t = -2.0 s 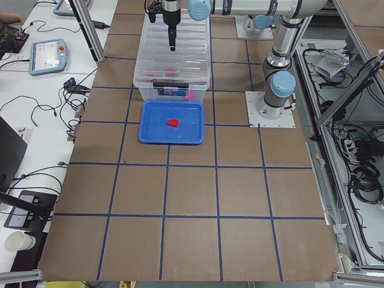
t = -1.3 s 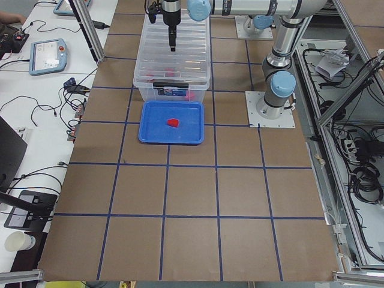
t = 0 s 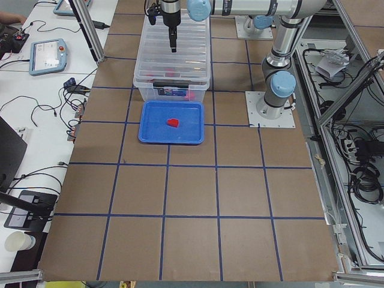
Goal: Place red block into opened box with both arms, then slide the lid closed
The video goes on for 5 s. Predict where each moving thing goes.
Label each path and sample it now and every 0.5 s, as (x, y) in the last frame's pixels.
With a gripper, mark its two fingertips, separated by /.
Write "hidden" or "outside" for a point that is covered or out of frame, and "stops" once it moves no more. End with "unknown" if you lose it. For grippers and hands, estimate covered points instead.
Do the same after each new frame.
red block: (173, 123) (173, 123) (173, 123) (173, 123) (172, 123) (172, 122) (169, 107) (166, 87) (162, 68) (164, 71) (166, 75)
clear ribbed plastic lid: (174, 47) (175, 43) (175, 39) (175, 34) (176, 28) (176, 22) stops
robot's left gripper: (174, 53)/(174, 41) (168, 79)/(167, 65) (164, 114)/(165, 99) (166, 126)/(169, 111) (172, 129)/(176, 115) (175, 129)/(176, 119) (167, 120)/(168, 115) (160, 98)/(162, 93) (164, 74)/(166, 69) (170, 70)/(170, 66) (169, 79)/(169, 74)
robot's right gripper: (175, 12)/(175, 4) (175, 13)/(175, 4) (176, 10)/(176, 1) (176, 5)/outside (176, 1)/outside outside outside outside outside outside outside

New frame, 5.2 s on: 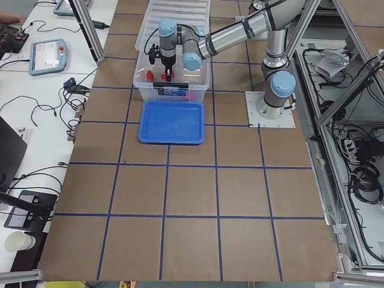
robot's left gripper: (169, 82)/(169, 77) (171, 85)/(171, 81) (170, 88)/(170, 80) (166, 82)/(167, 70) (168, 68)/(169, 56) (174, 53)/(175, 41) (176, 48)/(177, 36) (176, 46)/(177, 33) stops
robot's right gripper: outside outside outside outside outside outside outside outside outside outside (180, 1)/outside

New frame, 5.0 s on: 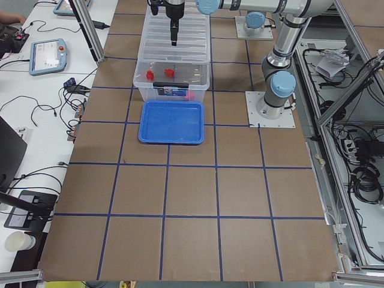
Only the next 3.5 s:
clear ribbed plastic lid: (176, 27) (176, 32) (175, 36) (175, 40) stops
robot's right gripper: (179, 2)/outside (179, 5)/outside (178, 9)/(178, 0) (178, 12)/(177, 3) (175, 8)/outside outside outside outside

